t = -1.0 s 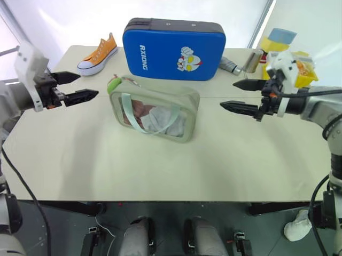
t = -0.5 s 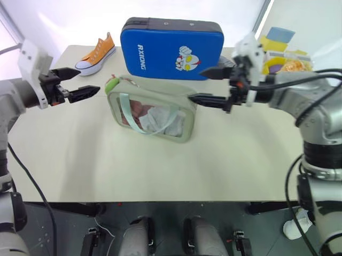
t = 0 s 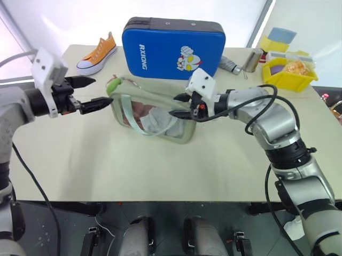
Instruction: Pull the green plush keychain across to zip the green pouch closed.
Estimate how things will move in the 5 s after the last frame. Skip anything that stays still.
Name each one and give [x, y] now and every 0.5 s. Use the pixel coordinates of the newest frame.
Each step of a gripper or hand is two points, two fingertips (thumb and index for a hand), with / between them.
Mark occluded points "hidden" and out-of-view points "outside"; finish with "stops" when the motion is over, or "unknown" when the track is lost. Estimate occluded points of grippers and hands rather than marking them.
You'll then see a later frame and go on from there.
green plush keychain: [114, 85] [111, 94] [113, 97] [113, 96] [114, 92] [121, 78] [146, 86] [152, 89] [152, 88] [153, 86] [155, 85]
left gripper: [96, 80]/[114, 100] [88, 80]/[107, 99] [86, 81]/[105, 99] [85, 83]/[104, 99] [106, 83]/[122, 95] [121, 75]/[125, 79] [147, 82]/[152, 93] [126, 86]/[136, 106] [117, 99]/[126, 114] [119, 104]/[123, 110] [121, 107]/[122, 109]
right gripper: [173, 98]/[168, 113] [177, 98]/[174, 105] [180, 98]/[178, 115] [192, 99]/[189, 114] [189, 104]/[186, 109] [189, 104]/[186, 109] [187, 104]/[185, 109] [187, 104]/[185, 108] [185, 97]/[182, 105] [181, 82]/[176, 99] [164, 74]/[159, 91]
human hand: outside outside [326, 100]/[330, 107] [319, 93]/[324, 100] outside outside [323, 98]/[328, 106] [324, 99]/[329, 106] outside [328, 104]/[332, 110] [326, 102]/[330, 109]

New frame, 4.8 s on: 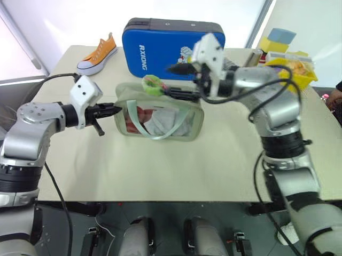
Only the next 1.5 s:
green pouch: [159, 111] [160, 111] [161, 111] [166, 112]
green plush keychain: [153, 86] [157, 84] [198, 66] [233, 100]
right gripper: [166, 69]/[160, 91] [160, 81]/[157, 91] [202, 66]/[200, 71] [232, 96]/[230, 100]

